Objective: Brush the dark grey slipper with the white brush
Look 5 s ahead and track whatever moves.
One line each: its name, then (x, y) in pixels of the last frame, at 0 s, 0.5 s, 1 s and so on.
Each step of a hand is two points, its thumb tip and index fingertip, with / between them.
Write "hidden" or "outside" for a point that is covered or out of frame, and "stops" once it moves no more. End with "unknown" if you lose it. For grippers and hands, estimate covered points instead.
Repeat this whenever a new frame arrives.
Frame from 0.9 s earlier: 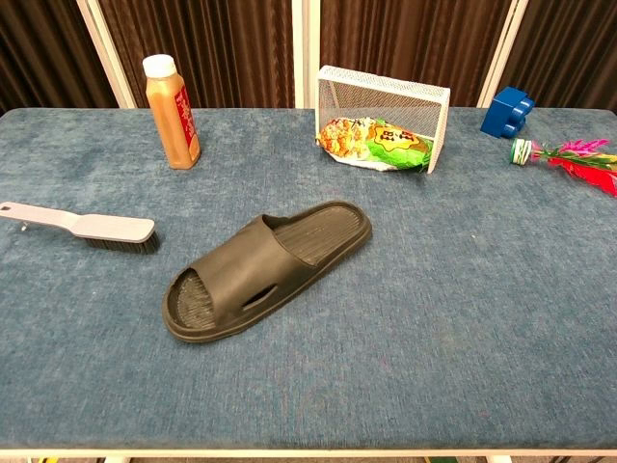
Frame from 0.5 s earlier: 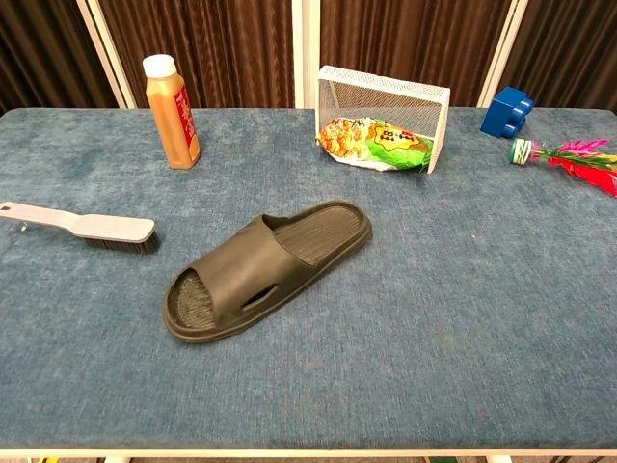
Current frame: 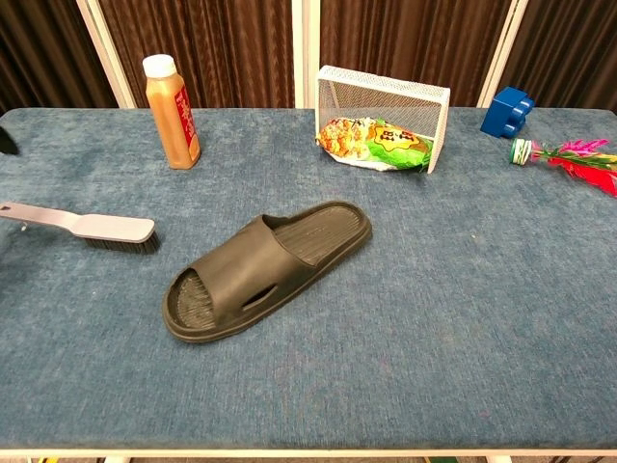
white brush with dark bristles: (85, 228) (85, 228) (85, 228) (83, 230) (83, 228) (86, 218) (85, 141) (96, 166) (129, 243) (169, 256) (186, 261)
left robot hand: (0, 222)/(17, 152) (28, 238)/(48, 194) (38, 251)/(60, 214) (34, 264)/(53, 227) (40, 263)/(48, 232) (62, 238)/(53, 216) (56, 180)/(57, 171) (49, 202)/(56, 199) (81, 260)/(94, 252) (121, 266)/(133, 257) (144, 267)/(156, 257)
right robot hand: outside outside outside outside outside outside outside (572, 216)/(498, 127) (427, 238)/(353, 171) (369, 248)/(291, 198) (350, 255)/(284, 213)

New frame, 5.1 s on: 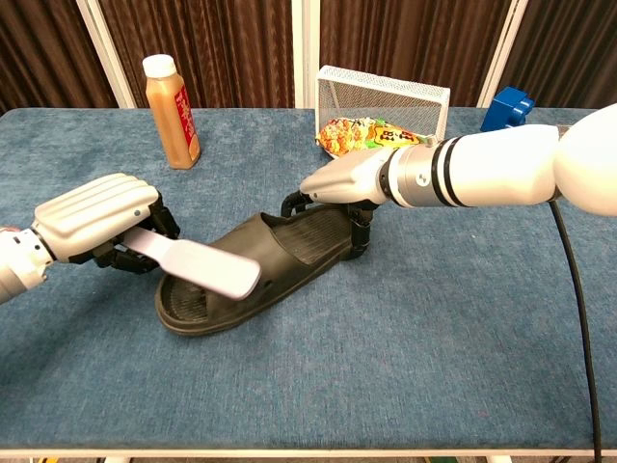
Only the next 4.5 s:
white brush with dark bristles: (189, 262) (192, 221) (197, 235) (197, 243) (196, 231) (191, 255) (157, 250) (104, 222) (102, 215) (107, 209)
left robot hand: (148, 267)/(160, 258) (158, 224)/(169, 213) (168, 234)/(178, 224) (163, 248)/(175, 239) (161, 242)/(174, 232) (158, 265)/(170, 255) (120, 262)/(134, 254) (67, 241)/(80, 234) (62, 238)/(89, 181) outside
right robot hand: (347, 257)/(284, 215) (347, 257)/(284, 216) (346, 257)/(283, 216) (347, 257)/(284, 216) (348, 257)/(284, 216) (347, 256)/(285, 216) (374, 237)/(308, 185) (439, 191)/(365, 110) (584, 156)/(523, 72) outside

